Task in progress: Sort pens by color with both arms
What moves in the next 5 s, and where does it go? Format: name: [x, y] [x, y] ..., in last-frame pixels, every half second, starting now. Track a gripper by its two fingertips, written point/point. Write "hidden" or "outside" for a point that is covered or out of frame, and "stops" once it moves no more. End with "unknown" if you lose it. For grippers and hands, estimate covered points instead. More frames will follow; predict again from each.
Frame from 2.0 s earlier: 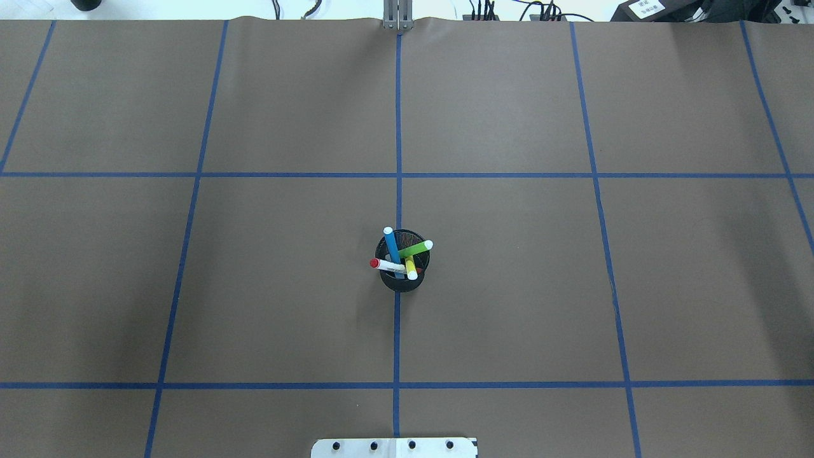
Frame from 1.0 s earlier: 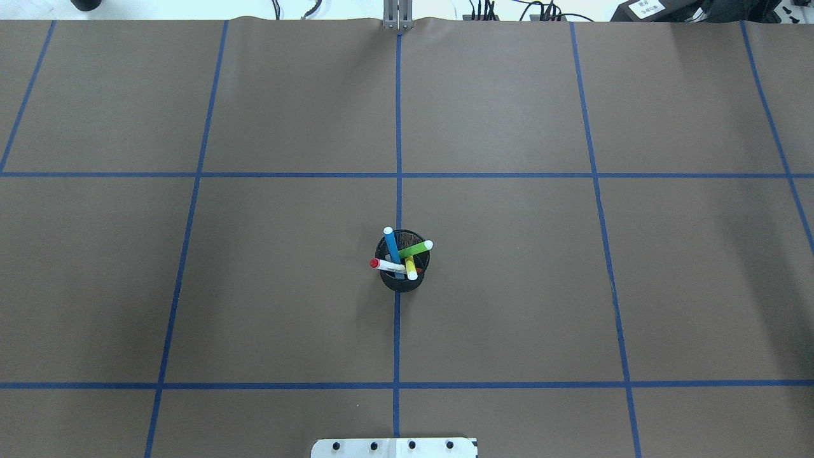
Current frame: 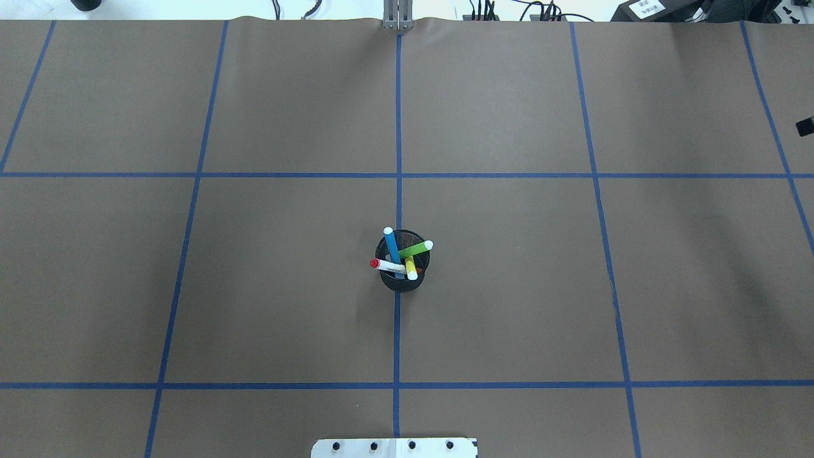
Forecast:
robot's left gripper: outside outside outside/[43, 88] [50, 100]/[98, 103] [77, 114]/[125, 117] [82, 117]/[131, 121] stops
robot's right gripper: [802, 130]/outside [707, 113]/[752, 111] [605, 118]/[654, 126] [515, 163]/[567, 175] [468, 197]/[522, 212] [421, 207]/[476, 222] [388, 211]/[440, 220] [378, 227]/[422, 227] [373, 231]/[409, 228] [374, 232]/[403, 228] [376, 230]/[402, 226]

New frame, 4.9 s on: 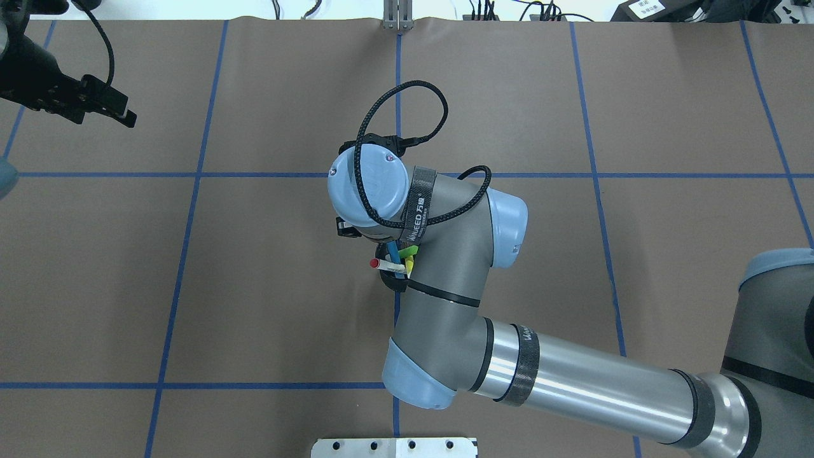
blue pen: [393, 252] [393, 252] [392, 252] [388, 239] [393, 198] hidden hidden hidden hidden hidden [458, 121]
robot's right gripper: [375, 230]/[402, 226] [380, 229]/[400, 226] [382, 230]/[393, 228] [376, 216]/[387, 215] [387, 161]/[398, 160] [412, 108]/[424, 108] [442, 54]/[453, 54] [487, 17]/[497, 18] [504, 9]/[513, 10] [480, 39]/[498, 41] [464, 48]/[494, 51]

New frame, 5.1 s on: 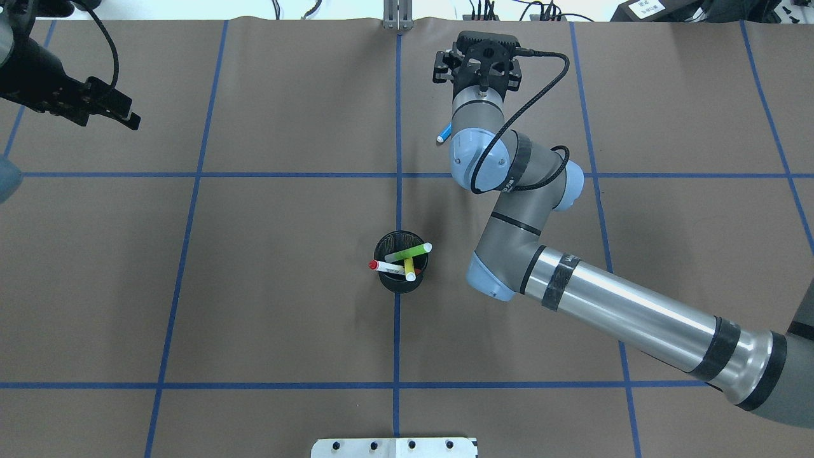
yellow pen: [408, 266] [408, 266] [408, 266] [408, 266] [408, 266] [408, 266] [408, 266] [408, 266] [407, 265] [398, 251] [398, 247]
robot's left gripper: [88, 120]/[136, 125] [96, 115]/[144, 118] [165, 135]/[216, 130] [271, 199]/[327, 191] [343, 232]/[386, 228] [354, 250]/[392, 251] [355, 259]/[386, 264] [366, 273]/[388, 278] [368, 274]/[389, 278] [372, 273]/[385, 276] [377, 272]/[387, 274]
robot's right gripper: [460, 45]/[494, 49] [454, 39]/[500, 47] [487, 68]/[535, 75] [517, 118]/[568, 120] [535, 132]/[588, 132] stops

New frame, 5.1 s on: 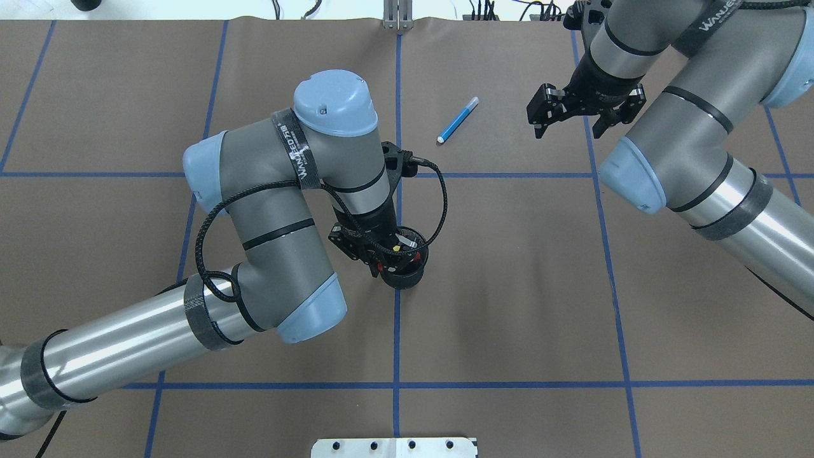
white marker with red cap: [399, 261] [407, 253] [404, 213] [401, 147] [410, 97] [420, 82] [426, 99] [436, 114] stops
robot's left gripper: [379, 272]/[389, 274] [385, 267]/[396, 269] [379, 225]/[390, 226] [378, 164]/[389, 163] [397, 116]/[406, 115] [411, 97]/[419, 96] [411, 101]/[428, 99] [401, 99]/[444, 95] [382, 103]/[428, 98] [311, 111]/[359, 109] [242, 132]/[292, 138]
robot's right gripper: [539, 134]/[592, 134] [538, 134]/[592, 134] [538, 133]/[592, 133] [538, 133]/[592, 133] [538, 133]/[592, 133] [538, 133]/[592, 133] [539, 133]/[592, 133] [538, 132]/[591, 132] [536, 131]/[589, 131] [525, 134]/[579, 135] [479, 163]/[533, 169]

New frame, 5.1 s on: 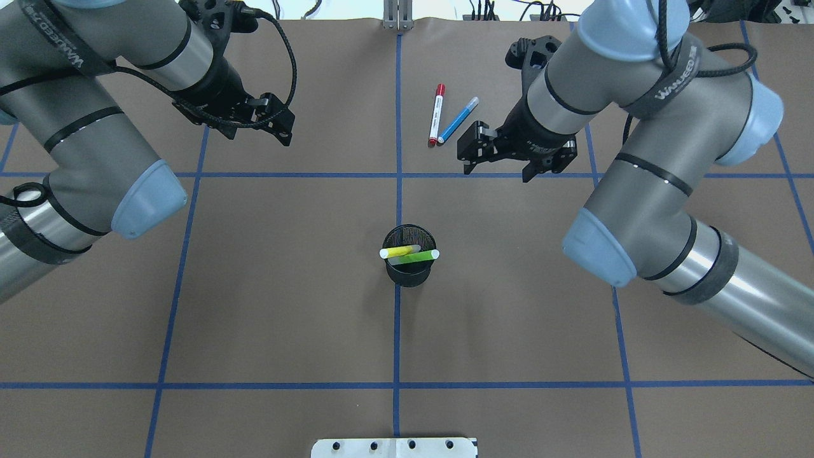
green pen: [415, 257] [415, 257] [415, 257] [414, 257] [414, 258] [413, 258] [414, 257] [416, 256] [418, 251] [438, 231] hidden
robot's right gripper: [469, 169]/[523, 176] [420, 211]/[469, 219] [416, 236]/[449, 240] [418, 248]/[443, 251] [424, 253]/[445, 255] [422, 253]/[442, 255] [423, 254]/[438, 255] [424, 253]/[434, 254] [424, 249]/[434, 250] [445, 227]/[456, 229] [442, 165]/[453, 167]

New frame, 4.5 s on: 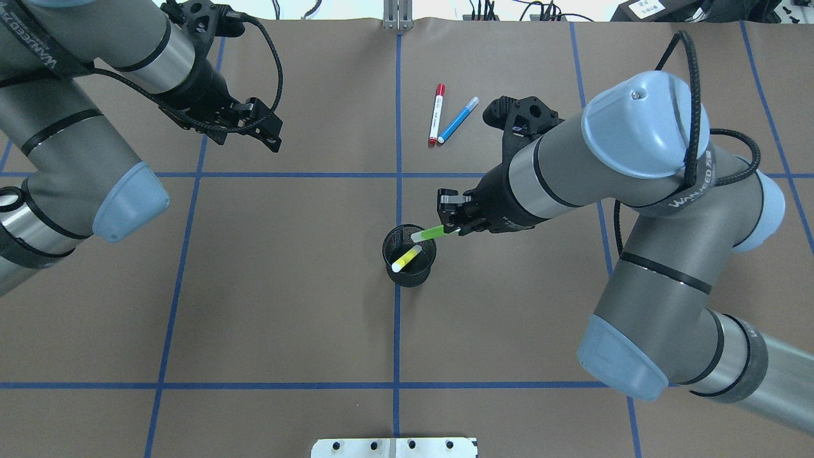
green pen: [439, 230] hidden hidden hidden [399, 83] hidden [340, 125] [332, 125] [324, 125] [322, 125] hidden
robot's left gripper: [226, 139]/[276, 147] [227, 139]/[277, 146] [226, 142]/[275, 150] [217, 144]/[264, 154] [196, 136]/[241, 147] [194, 135]/[240, 146] [195, 137]/[241, 147] [213, 138]/[264, 137] [273, 171]/[327, 168] [316, 200]/[368, 199] [348, 232]/[386, 233]
robot's right gripper: [446, 226]/[457, 228] [442, 162]/[453, 165] [434, 88]/[444, 90] [421, 61]/[430, 64] [396, 82]/[405, 84] [390, 101]/[409, 104] [383, 90]/[421, 98] [406, 74]/[452, 86] [445, 80]/[495, 90] [498, 108]/[550, 111] [514, 120]/[567, 121]

